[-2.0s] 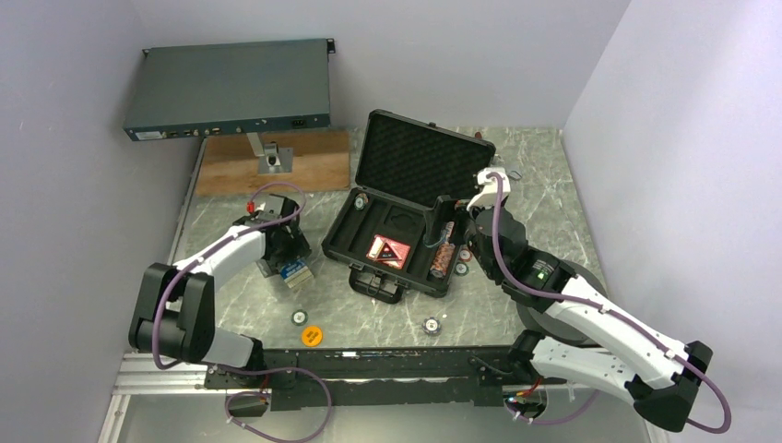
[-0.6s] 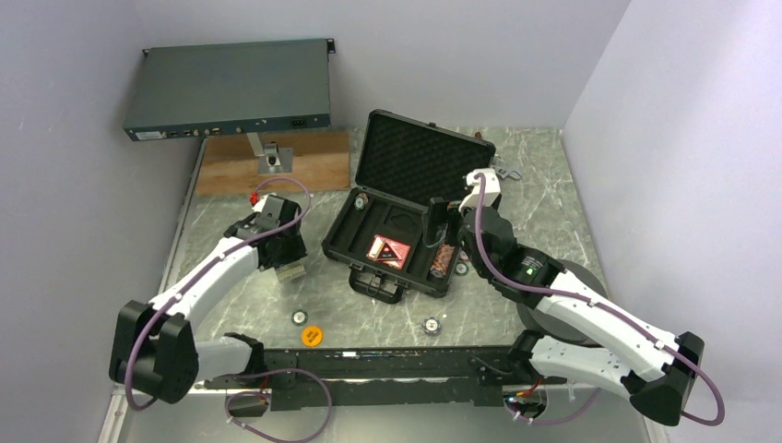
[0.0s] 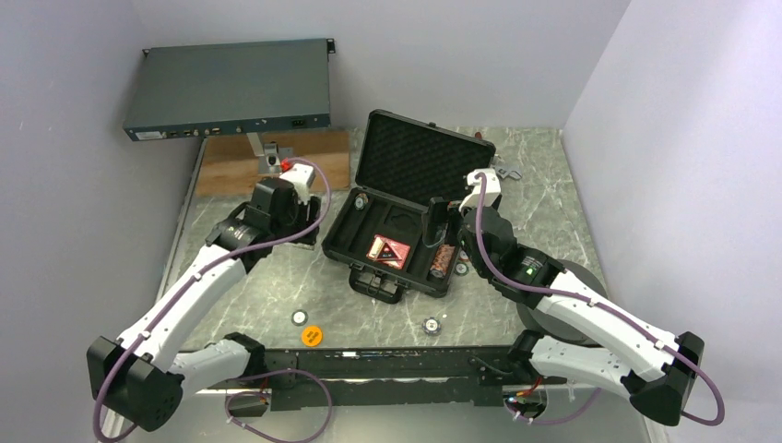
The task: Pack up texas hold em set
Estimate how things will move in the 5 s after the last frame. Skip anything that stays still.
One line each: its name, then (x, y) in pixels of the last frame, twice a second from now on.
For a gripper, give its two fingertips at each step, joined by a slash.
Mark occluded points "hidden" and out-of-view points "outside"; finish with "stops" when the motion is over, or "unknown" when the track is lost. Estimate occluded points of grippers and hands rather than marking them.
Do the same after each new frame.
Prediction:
blue card deck: (303, 235) hidden (386, 221) (395, 218) (399, 218) (402, 220) (404, 221) hidden hidden hidden (406, 223)
robot's left gripper: (294, 222)/(318, 228) (346, 205)/(359, 226) (381, 200)/(381, 224) (401, 198)/(395, 220) (405, 200)/(398, 221) (411, 201)/(403, 222) (413, 203)/(404, 223) (414, 205)/(405, 226) (412, 209)/(403, 229) (414, 202)/(401, 230) (408, 192)/(396, 223)
robot's right gripper: (424, 213)/(463, 209) (423, 215)/(462, 211) (442, 211)/(481, 211) (469, 204)/(508, 210) (468, 209)/(507, 214) (463, 211)/(502, 216) (461, 212)/(501, 217) (460, 213)/(499, 217) stops

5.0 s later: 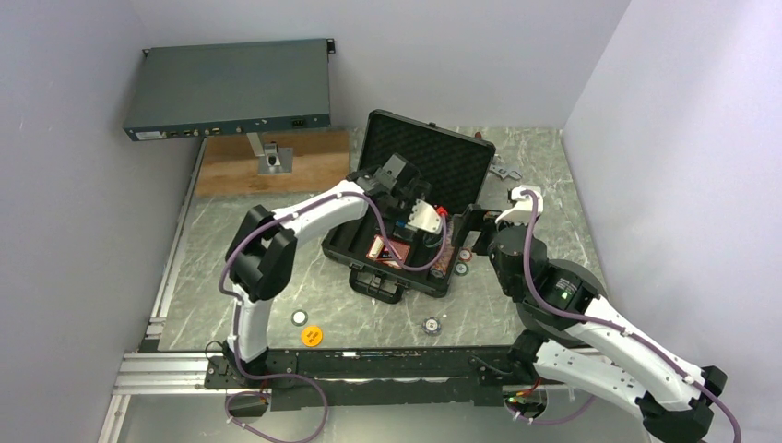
robot's left gripper: (408, 193)/(396, 225) (373, 156)/(383, 192) (306, 189)/(339, 208) (272, 204)/(302, 206) stops
robot's right gripper: (456, 215)/(495, 218) (444, 217)/(483, 219) (408, 207)/(445, 206) (401, 189)/(420, 190) (407, 196)/(420, 197) (407, 202)/(413, 203) (403, 204)/(418, 208) (404, 207)/(429, 210) (421, 212)/(446, 216) (429, 231)/(451, 236) (427, 229)/(446, 235)

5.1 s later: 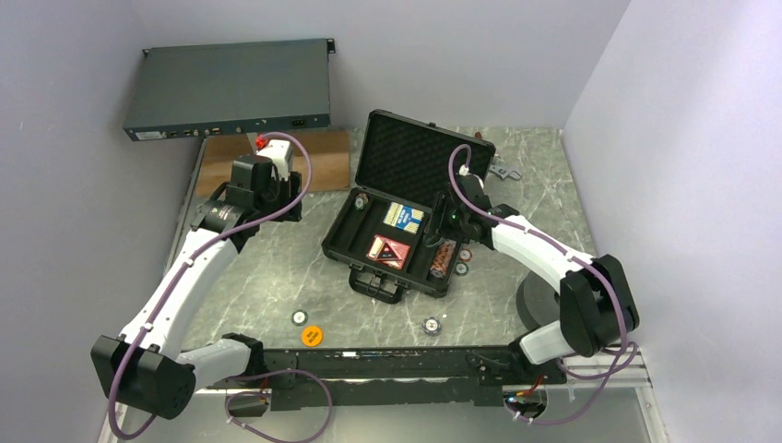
clear dealer button: (434, 236) (434, 236) (433, 234) (426, 230) (421, 229) (421, 229) (425, 230) (426, 229) (420, 221) (404, 213) (403, 210)
robot's right gripper: (427, 229)/(446, 234) (424, 225)/(443, 231) (422, 222)/(440, 226) (386, 217)/(403, 218) (408, 206)/(429, 209) (420, 214)/(437, 218) (422, 223)/(429, 225) (429, 225)/(432, 225) (423, 213)/(426, 213) (401, 206)/(403, 207) (405, 205)/(408, 206)

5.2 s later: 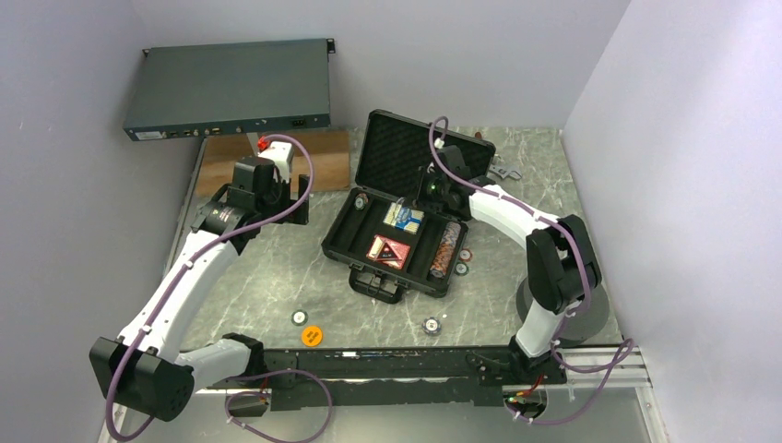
robot's right gripper: (406, 205)/(408, 206) (416, 213)/(432, 218) (423, 215)/(448, 219) (429, 221)/(462, 224) (422, 271)/(455, 273) (423, 313)/(455, 313) (417, 328)/(447, 325) (421, 325)/(444, 323) (419, 323)/(436, 322) (418, 323)/(434, 322) (414, 322)/(430, 321)

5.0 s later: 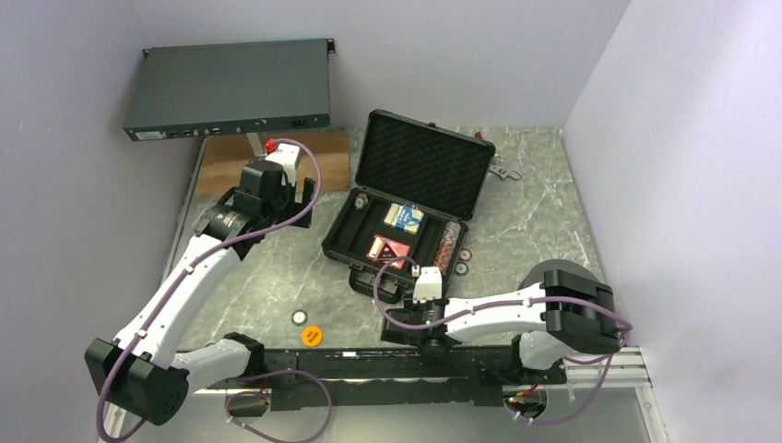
robot's left gripper: (270, 202)/(307, 210) (269, 202)/(306, 209) (268, 202)/(306, 209) (267, 204)/(305, 211) (268, 204)/(306, 211) (269, 204)/(307, 212) (269, 204)/(307, 212) (269, 204)/(307, 212) (269, 204)/(307, 212) (269, 204)/(307, 212) (253, 205)/(292, 210)
robot's right gripper: (414, 322)/(430, 321) (418, 322)/(434, 320) (414, 306)/(430, 305) (415, 270)/(431, 269) (423, 242)/(438, 242) (427, 230)/(441, 230) (426, 227)/(440, 226) (427, 223)/(443, 222) (419, 213)/(446, 211) (424, 205)/(453, 204) (392, 240)/(420, 231)

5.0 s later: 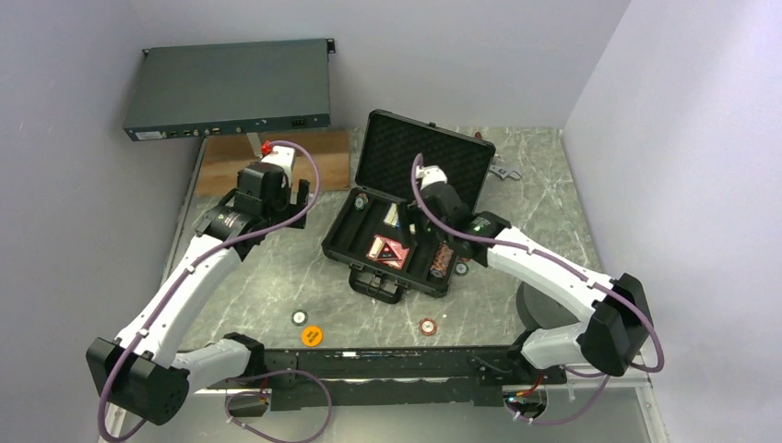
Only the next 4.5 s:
orange blind button: (312, 335) (312, 335) (312, 335) (312, 335) (312, 335) (313, 335) (318, 334) (324, 333) (340, 327) (347, 318)
robot's left gripper: (259, 205)/(298, 211) (216, 208)/(257, 203) (180, 216)/(220, 200) stops
robot's right gripper: (399, 234)/(427, 227) (346, 284)/(371, 266) (310, 317)/(334, 297) (300, 333)/(327, 316) (299, 338)/(327, 324) (299, 339)/(325, 325) (307, 336)/(324, 328) (313, 333)/(329, 326) (334, 324)/(350, 316) (340, 309)/(356, 302)

